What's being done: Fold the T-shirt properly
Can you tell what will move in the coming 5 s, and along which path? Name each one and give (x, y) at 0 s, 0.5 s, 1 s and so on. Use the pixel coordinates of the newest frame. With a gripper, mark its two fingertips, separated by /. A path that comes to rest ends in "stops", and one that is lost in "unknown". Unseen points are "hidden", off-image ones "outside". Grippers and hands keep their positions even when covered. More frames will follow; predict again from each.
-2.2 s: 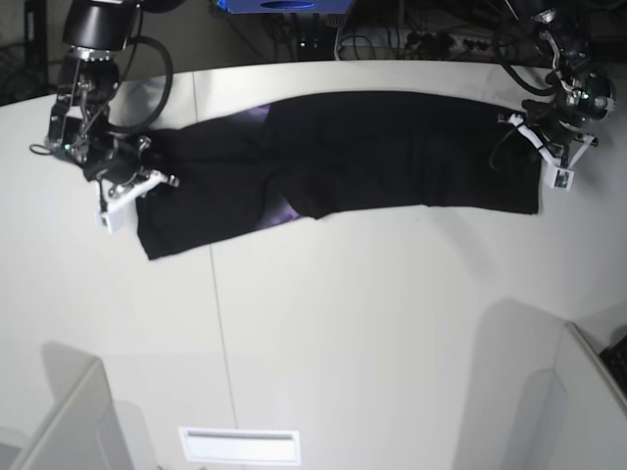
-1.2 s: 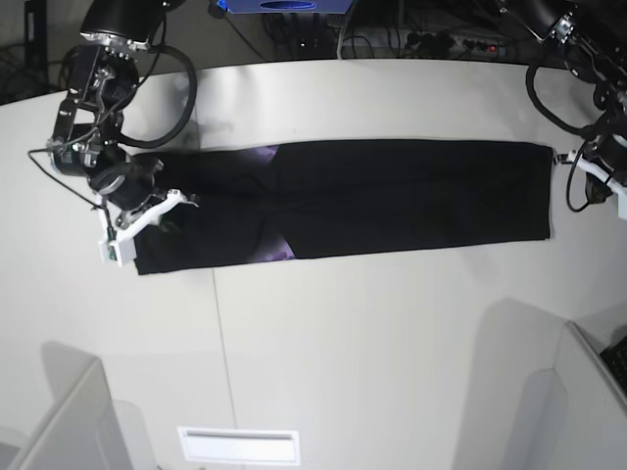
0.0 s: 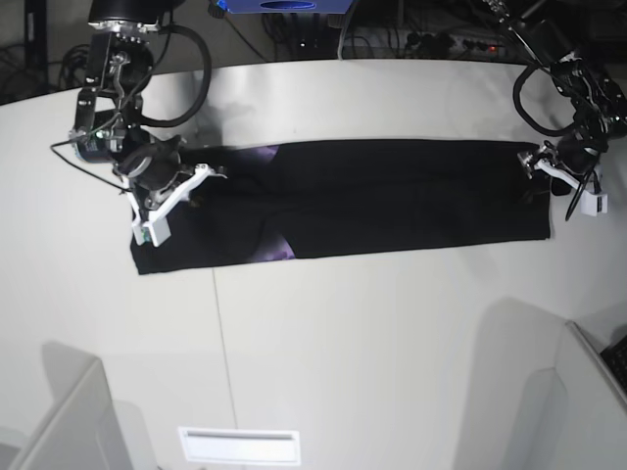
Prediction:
black T-shirt with sun print: (337, 202) (337, 202) (360, 197) (353, 199) (329, 200) (316, 200) stops
robot's left gripper: (551, 192)/(515, 201) (536, 188)/(534, 189) (569, 200)/(566, 200) (516, 206)/(513, 205) (444, 204)/(441, 202) (397, 209)/(394, 207) (393, 205)/(390, 203) (395, 206)/(389, 202) (382, 212)/(341, 186) (459, 212)/(459, 212) (384, 235)/(384, 235)
robot's right gripper: (207, 209)/(206, 209) (217, 207)/(217, 207) (216, 207)/(215, 207) (216, 207)/(216, 207) (216, 207)/(216, 207) (216, 207)/(215, 207) (216, 208)/(215, 208) (216, 209)/(215, 209) (216, 209)/(215, 209) (190, 212)/(189, 211) (199, 215)/(198, 215)

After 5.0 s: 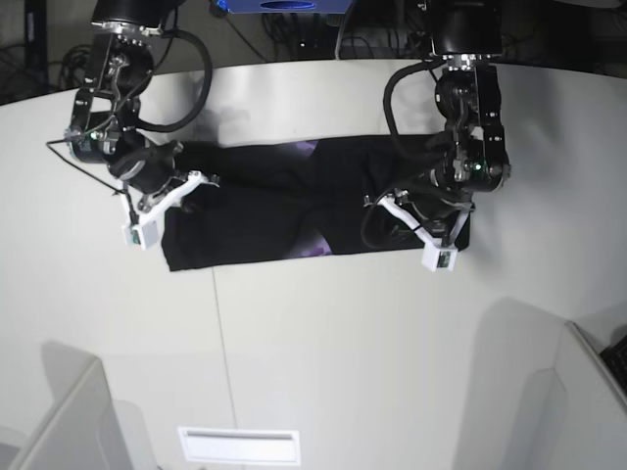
black T-shirt with sun print: (316, 200) (316, 200) (316, 200) (316, 200) (316, 200) (316, 200) (316, 200) (317, 201) (319, 202) (325, 203) (347, 203)
robot's left gripper: (384, 235)/(384, 235) (330, 227)/(330, 227) (369, 242)/(369, 242) (539, 192)/(539, 192) (578, 163)/(578, 163) (569, 152)/(569, 152) (556, 153)/(556, 153) (518, 172)/(518, 172) (482, 195)/(482, 195) (480, 198)/(480, 198) (454, 202)/(454, 202)
robot's right gripper: (199, 215)/(198, 215) (194, 207)/(194, 207) (157, 224)/(157, 224) (150, 246)/(137, 232) (157, 235)/(144, 219) (179, 238)/(157, 218) (210, 224)/(186, 208) (209, 218)/(198, 210) (196, 222)/(192, 221) (218, 230)/(214, 230) (288, 228)/(284, 229)

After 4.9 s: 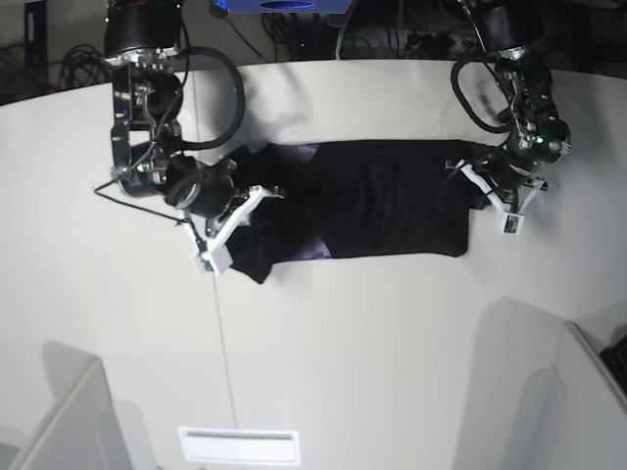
black T-shirt with sun print: (346, 203) (353, 205) (360, 208) (367, 211) (372, 207) (377, 204) (380, 202) (380, 201) (380, 199) (380, 199) (386, 198)
robot's left gripper: (464, 201)/(464, 201) (430, 200)/(430, 200) (428, 201)/(428, 201) (430, 200)/(430, 200) (430, 195)/(430, 195) (432, 192)/(432, 192) (432, 191)/(432, 191) (433, 191)/(433, 190) (500, 157)/(500, 157) (547, 128)/(547, 128) (577, 124)/(577, 124)
robot's right gripper: (272, 230)/(267, 230) (306, 244)/(301, 244) (335, 249)/(331, 249) (370, 253)/(365, 254) (399, 245)/(394, 246) (412, 232)/(407, 232) (427, 225)/(422, 226) (427, 217)/(422, 218) (424, 216)/(419, 217) (451, 197)/(425, 203) (470, 178)/(440, 190)

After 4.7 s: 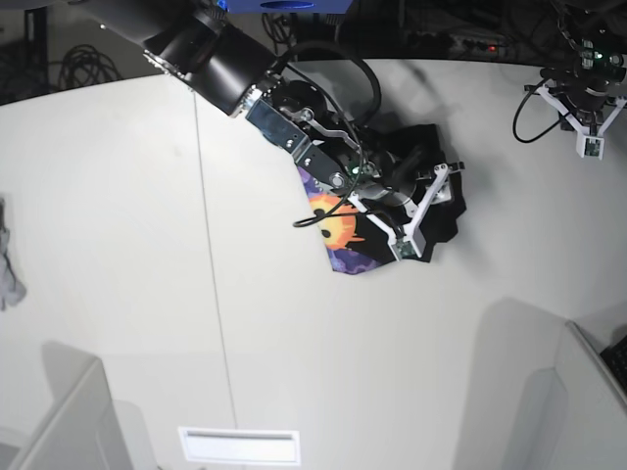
black T-shirt with sun print: (380, 199) (390, 198) (394, 196) (394, 196) (394, 196) (394, 196) (377, 201) (368, 198) (356, 191) (327, 178) (321, 183)
robot's left gripper: (560, 128)/(560, 128) (582, 121)/(582, 121) (584, 122)/(584, 122) (567, 137)/(542, 139) (497, 172)/(463, 175) (461, 192)/(429, 194) (427, 204)/(400, 205) (413, 200)/(406, 198) (384, 213)/(379, 206) (349, 209)/(349, 200) (340, 220)/(340, 211)
robot's right gripper: (449, 205)/(417, 212) (507, 150)/(481, 169) (521, 133)/(501, 156) (336, 261)/(335, 261) (307, 237)/(307, 237) (308, 233)/(307, 233) (307, 233)/(306, 233) (218, 235)/(217, 234) (177, 201)/(176, 200) (137, 162)/(137, 162) (141, 152)/(141, 151)

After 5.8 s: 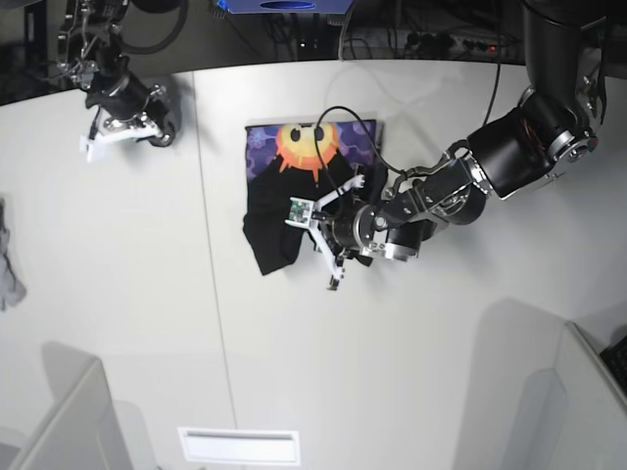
black T-shirt with sun print: (312, 192) (300, 187) stops
robot's left gripper: (310, 221)/(313, 212) (298, 215)/(300, 206) (293, 244)/(303, 203) (268, 294)/(277, 244) (360, 319)/(360, 318) (465, 240)/(464, 240) (498, 176)/(497, 176) (502, 106)/(502, 106) (481, 29)/(481, 29) outside outside
robot's right gripper: (160, 148)/(159, 148) (163, 153)/(162, 152) (162, 154)/(162, 153) (162, 154)/(162, 154) (153, 164)/(153, 163) (178, 133)/(178, 133) (182, 97)/(182, 97) (185, 36)/(184, 36) outside outside outside

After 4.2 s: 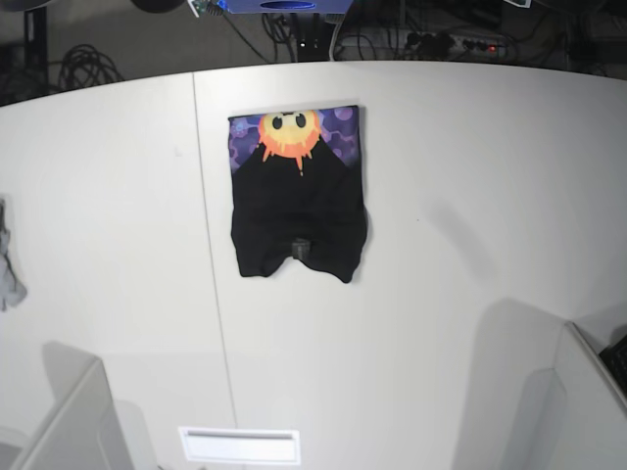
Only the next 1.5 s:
robot's left gripper: (473, 0)/outside outside outside outside

